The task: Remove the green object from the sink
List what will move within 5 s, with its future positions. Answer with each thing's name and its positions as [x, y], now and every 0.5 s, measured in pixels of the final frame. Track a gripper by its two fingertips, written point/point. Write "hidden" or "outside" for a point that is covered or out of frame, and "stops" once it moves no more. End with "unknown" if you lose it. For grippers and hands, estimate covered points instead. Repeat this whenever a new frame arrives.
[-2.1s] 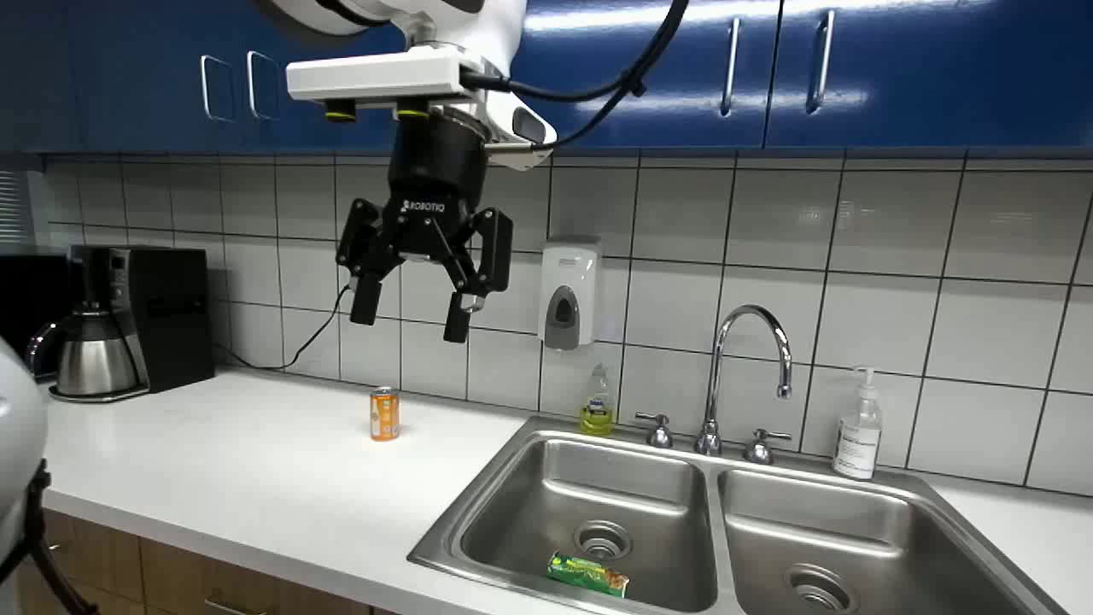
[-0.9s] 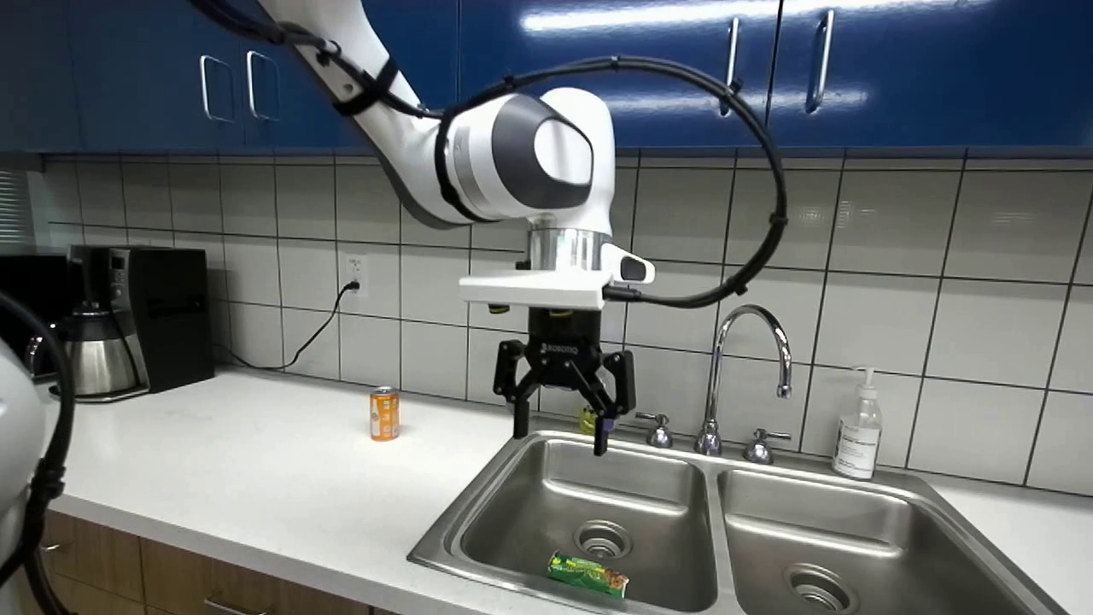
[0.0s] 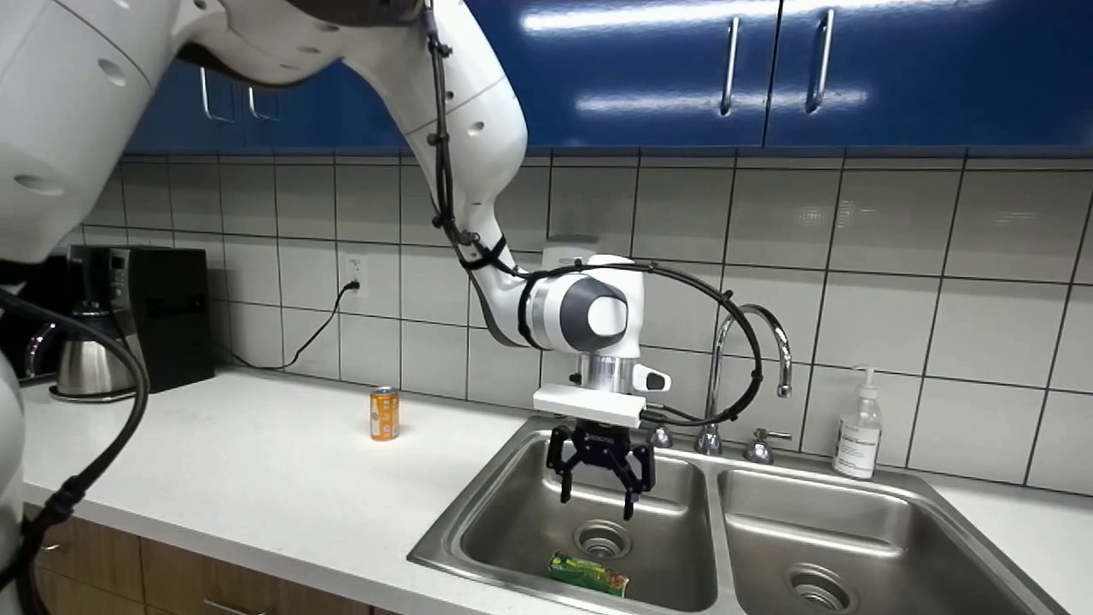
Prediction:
gripper: [628, 517]/[568, 504] [626, 547]/[570, 535] [624, 557]/[570, 546] [623, 556]/[569, 546] [612, 570]/[559, 559] [608, 570]/[556, 559] [608, 570]/[556, 557] [596, 569]/[554, 545] [595, 575]/[567, 544] [601, 580]/[588, 548] [593, 576]/[588, 546]

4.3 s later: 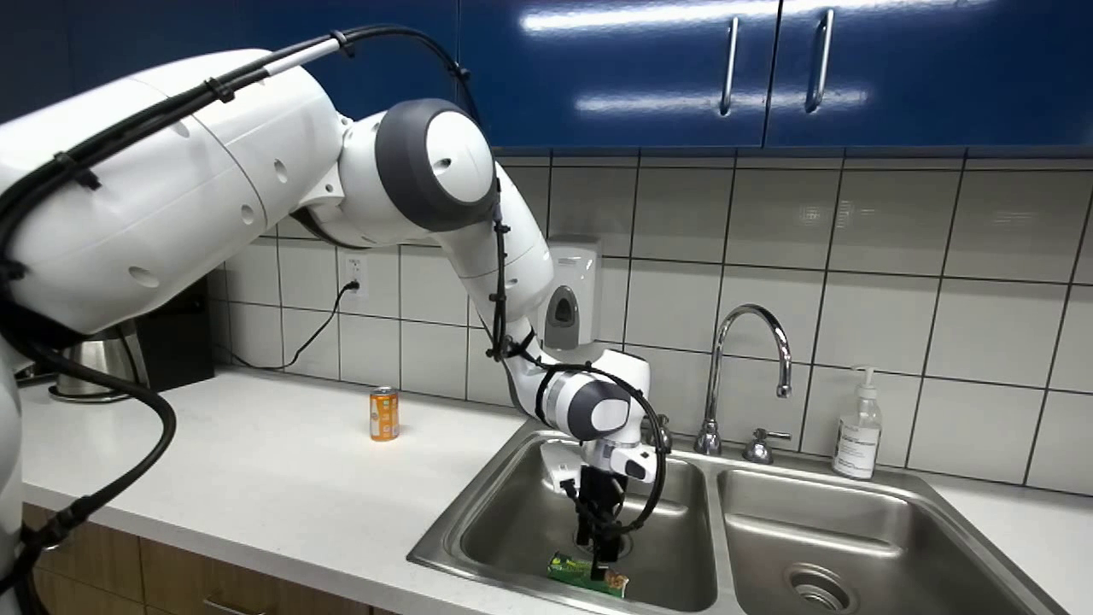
green snack packet: [587, 576] [587, 576] [587, 576] [587, 576] [587, 576] [588, 572] [589, 555] [590, 538] [583, 524] [569, 513] [552, 503]
gripper: [599, 580]/[582, 547] [597, 578]/[590, 547] [586, 578]/[584, 549] [583, 584]/[584, 554] [582, 588]/[583, 560] [581, 587]/[582, 574] [581, 586]/[582, 573] [586, 554]/[586, 542] [585, 532]/[581, 520] [579, 517]/[568, 507] [556, 513]/[538, 505]

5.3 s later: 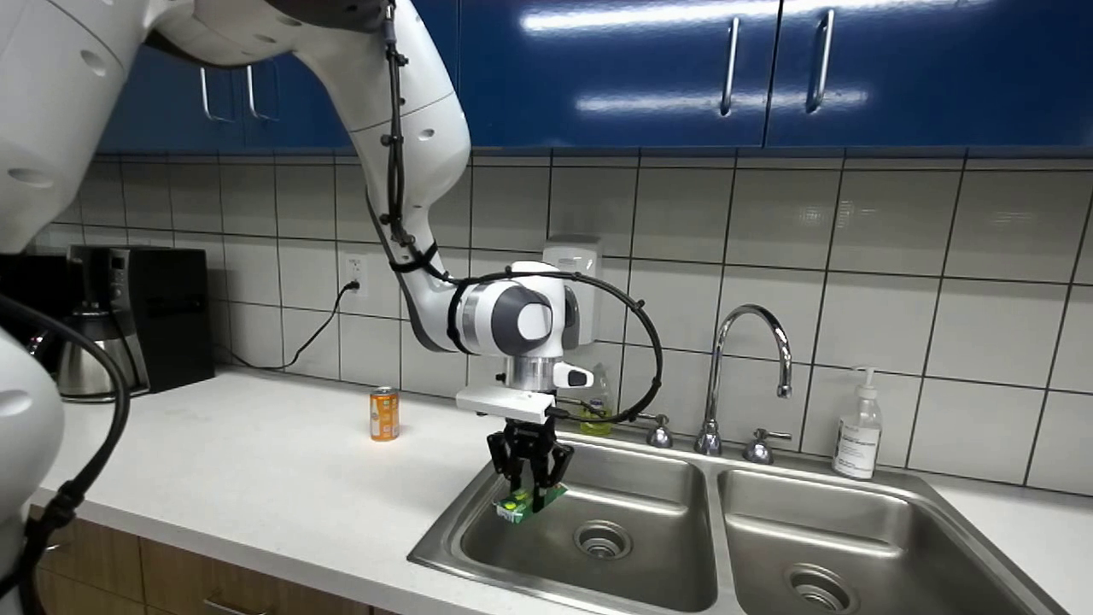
green snack packet: [529, 501] [501, 495] [466, 485] [428, 485] [405, 490] [384, 495] stops
gripper: [539, 510]/[518, 505] [520, 501]/[496, 502] [480, 486]/[458, 492] [439, 485]/[418, 493] [411, 488]/[389, 496] [394, 496]/[372, 503] [399, 493]/[366, 504] [411, 484]/[358, 501] [414, 472]/[361, 489] [416, 460]/[363, 477] [420, 460]/[363, 470]

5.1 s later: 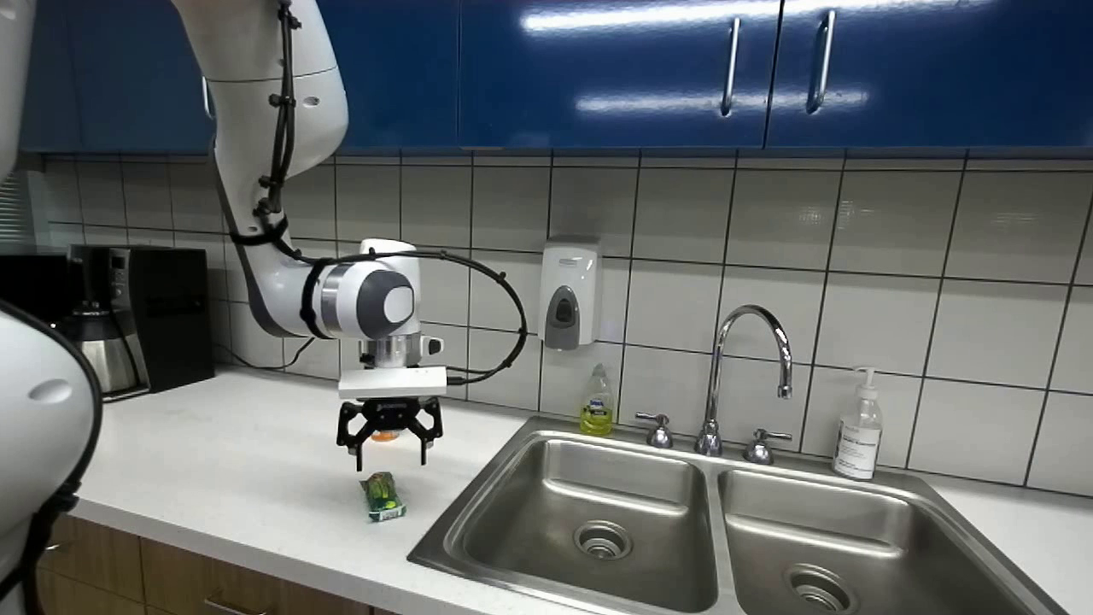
gripper: [421, 461]/[363, 469] [419, 462]/[364, 457] [416, 463]/[367, 451] [401, 470]/[350, 459] [389, 474]/[335, 464] [380, 475]/[321, 467] [360, 493]/[294, 488] [363, 476]/[297, 472] [369, 454]/[303, 451] stops

